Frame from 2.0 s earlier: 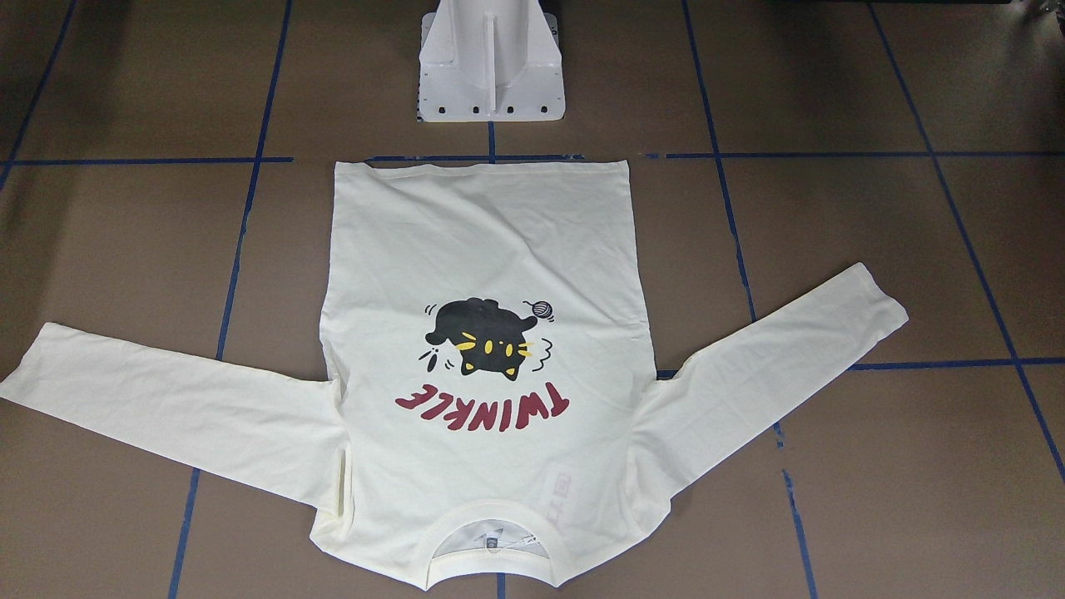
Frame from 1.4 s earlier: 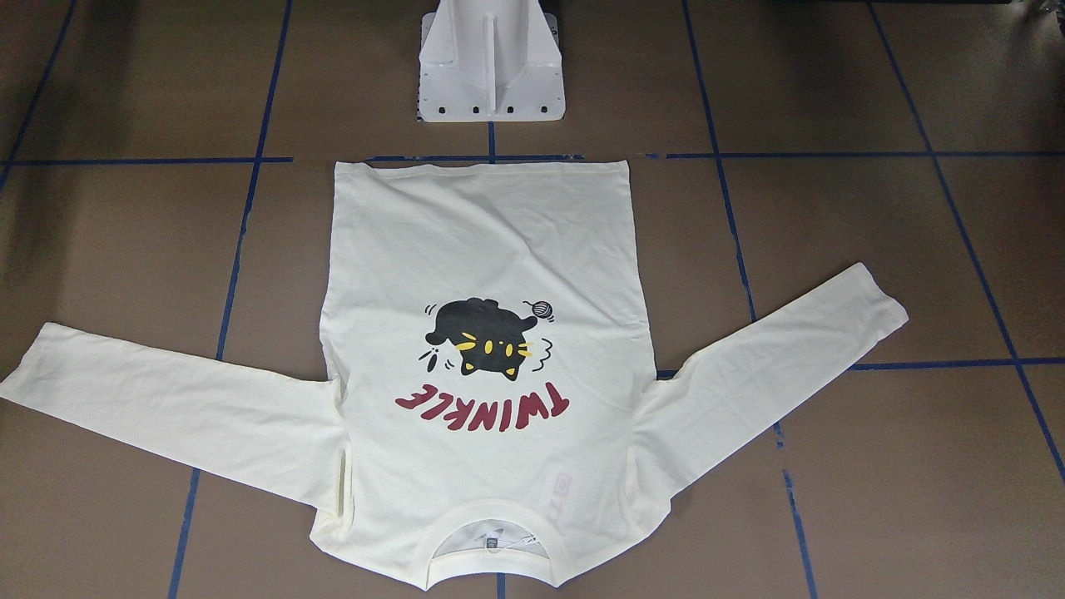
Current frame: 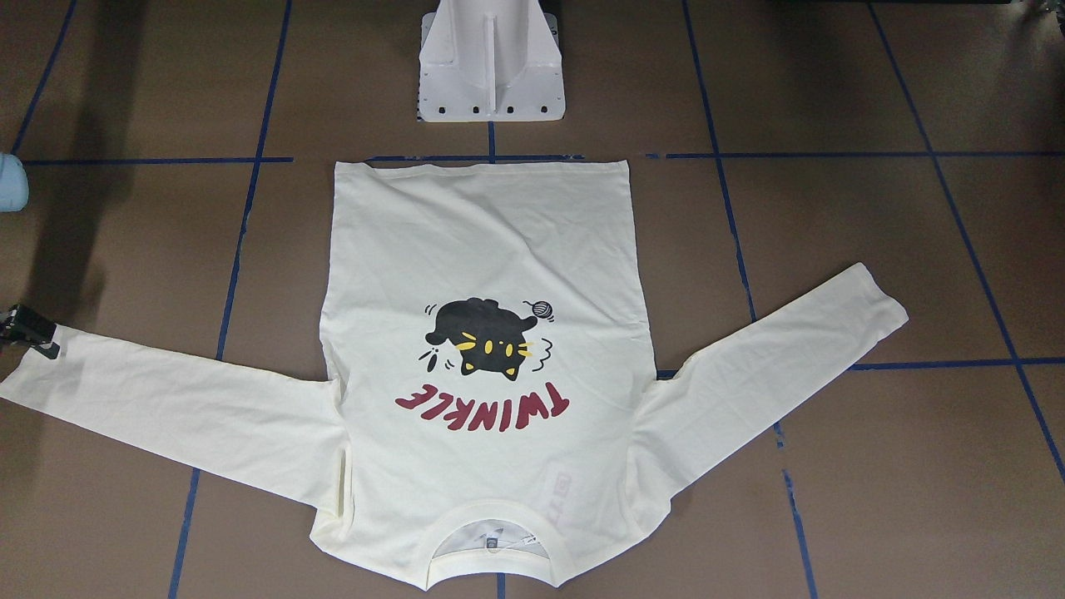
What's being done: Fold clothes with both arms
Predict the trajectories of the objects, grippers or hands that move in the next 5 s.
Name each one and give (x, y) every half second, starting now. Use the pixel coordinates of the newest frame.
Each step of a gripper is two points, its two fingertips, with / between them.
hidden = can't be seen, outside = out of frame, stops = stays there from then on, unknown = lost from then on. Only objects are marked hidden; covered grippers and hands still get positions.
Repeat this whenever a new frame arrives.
cream long-sleeve cat shirt: (478, 381) (478, 381) (478, 381) (478, 381) (478, 382) (483, 382) (506, 380) (523, 378) stops
robot's right gripper: (57, 354)/outside (54, 358)/outside (58, 356)/(10, 361) (45, 362)/(33, 363) (45, 367)/(44, 367) (81, 365)/(81, 365) (223, 386)/(222, 386) (534, 337)/(533, 338) (619, 282)/(618, 282) (612, 288)/(611, 288) (676, 265)/(642, 280)

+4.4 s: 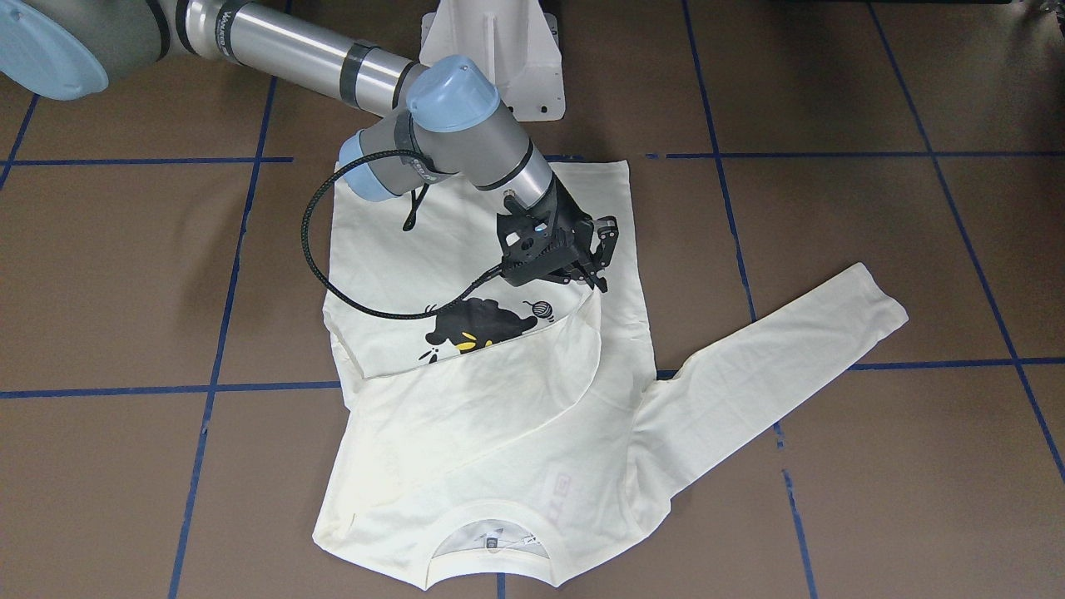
robot's left gripper: outside outside outside outside/(1061, 287) (965, 261)/(925, 278) (919, 270)/(882, 289) (904, 290)/(864, 308) (908, 294)/(868, 310) (898, 300)/(870, 311) (891, 303)/(873, 310) (875, 304)/(874, 304)
robot's right gripper: (603, 291)/(602, 292) (662, 272)/(643, 280) (680, 259)/(619, 283) (547, 293)/(479, 302) (319, 322)/(244, 332) (236, 324)/(160, 335) stops

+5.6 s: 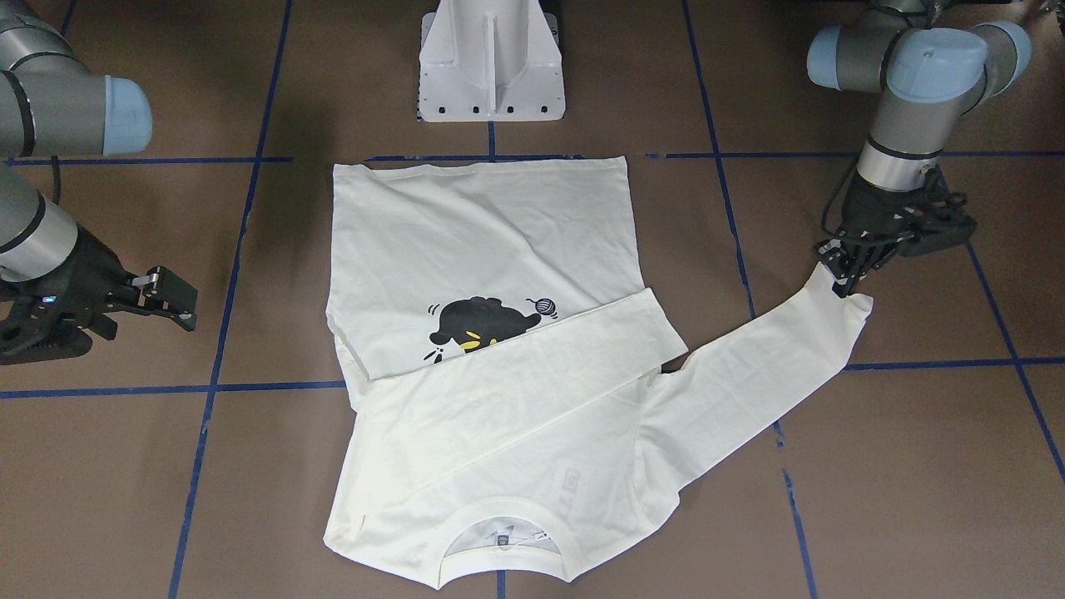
cream long-sleeve cat shirt: (527, 376) (513, 375) (503, 373) (496, 371) stops
robot's left gripper: (841, 297)/(839, 297) (722, 295)/(719, 295) (557, 258)/(554, 258) (457, 283)/(454, 283) (363, 332)/(360, 333) (349, 331)/(308, 335) (411, 324)/(341, 327) (580, 288)/(513, 285) (673, 209)/(604, 199) (679, 191)/(610, 181) (682, 192)/(613, 181)
robot's right gripper: (196, 325)/(123, 334) (132, 315)/(62, 320) (116, 314)/(46, 316) (116, 315)/(46, 316) (116, 316)/(46, 317) (121, 317)/(52, 318) (142, 309)/(74, 312) (263, 259)/(203, 259) (332, 196)/(282, 196) (363, 167)/(315, 167) (362, 169)/(326, 169)

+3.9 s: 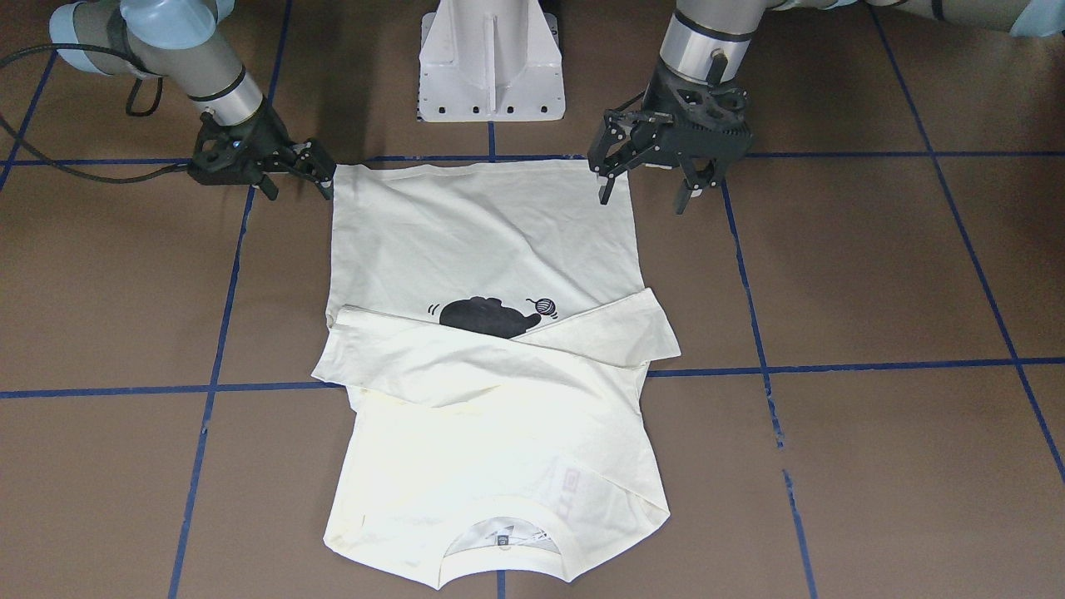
robot's left gripper: (671, 216)/(602, 207) (679, 192)/(610, 181) (681, 192)/(612, 181) (684, 193)/(615, 183) (688, 194)/(619, 185) (690, 196)/(621, 187) (674, 182)/(616, 183) (627, 143)/(582, 153) (633, 157)/(595, 171) (630, 163)/(601, 174) (628, 165)/(604, 174)
robot's right gripper: (326, 203)/(275, 203) (360, 169)/(312, 169) (363, 168)/(325, 168) (352, 178)/(333, 178) (350, 181)/(337, 181) (347, 178)/(345, 178) (352, 168)/(351, 168) stops

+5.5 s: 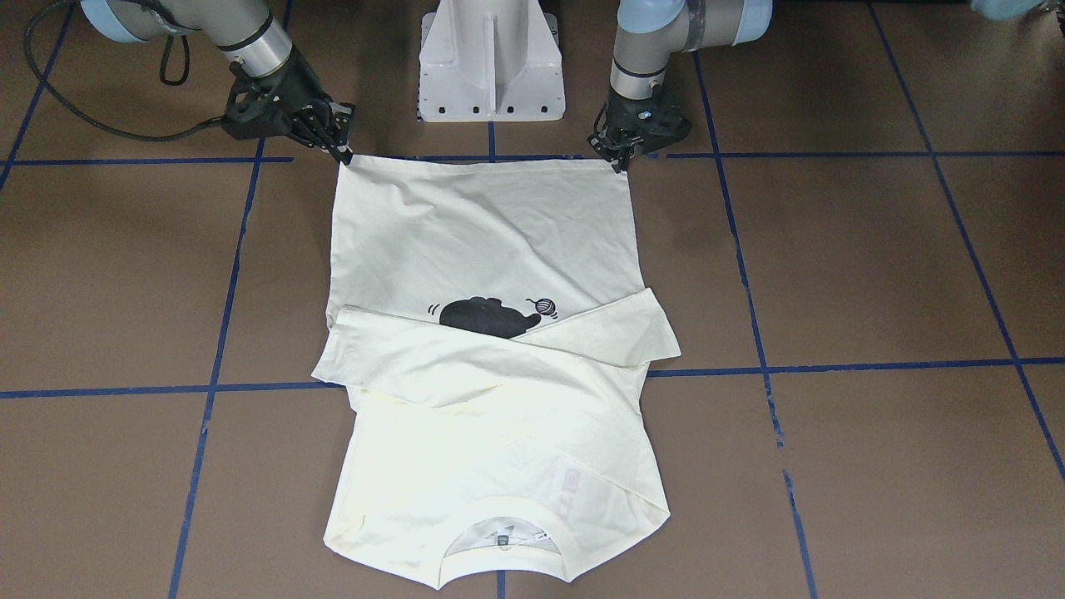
cream long-sleeve cat shirt: (494, 369) (494, 369) (494, 368) (494, 368) (494, 368) (494, 368) (494, 368) (494, 368) (496, 342) (499, 306) (502, 269)
robot's left gripper: (621, 169)/(613, 172) (618, 170)/(618, 170) (638, 153)/(638, 153) (635, 152)/(624, 155) (638, 153)/(597, 163) (641, 158)/(600, 169) (629, 164)/(609, 170) (621, 167)/(620, 167) (631, 146)/(630, 146) (633, 77)/(632, 77) (622, 43)/(621, 43)
robot's right gripper: (350, 163)/(349, 163) (348, 164)/(347, 164) (343, 161)/(342, 161) (343, 160)/(342, 160) (344, 160)/(343, 160) (344, 160)/(343, 160) (343, 161)/(342, 161) (344, 160)/(343, 160) (342, 152)/(340, 152) (329, 108)/(327, 108) (333, 78)/(332, 78)

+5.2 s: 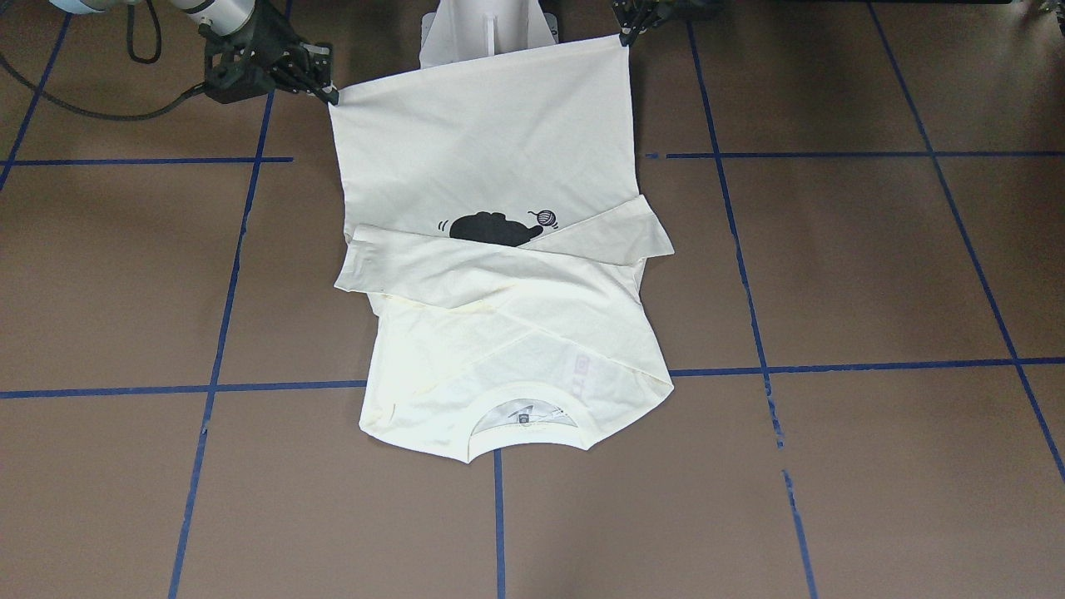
cream long-sleeve cat shirt: (503, 255) (507, 288) (510, 322) (513, 341) stops
robot's left gripper: (623, 46)/(622, 46) (637, 126)/(636, 126) (680, 246)/(679, 246) (708, 342)/(707, 342) (718, 372)/(717, 372) (705, 372)/(704, 373) (715, 359)/(684, 369) (721, 325)/(667, 341) (715, 303)/(659, 318) stops
robot's right gripper: (337, 101)/(336, 101) (355, 207)/(354, 208) (347, 339)/(345, 339) (341, 419)/(340, 419) (335, 432)/(334, 432) (351, 425)/(350, 424) (360, 419)/(344, 417) (375, 354)/(325, 353) (384, 296)/(336, 294) (380, 289)/(344, 288) (359, 274)/(356, 274)

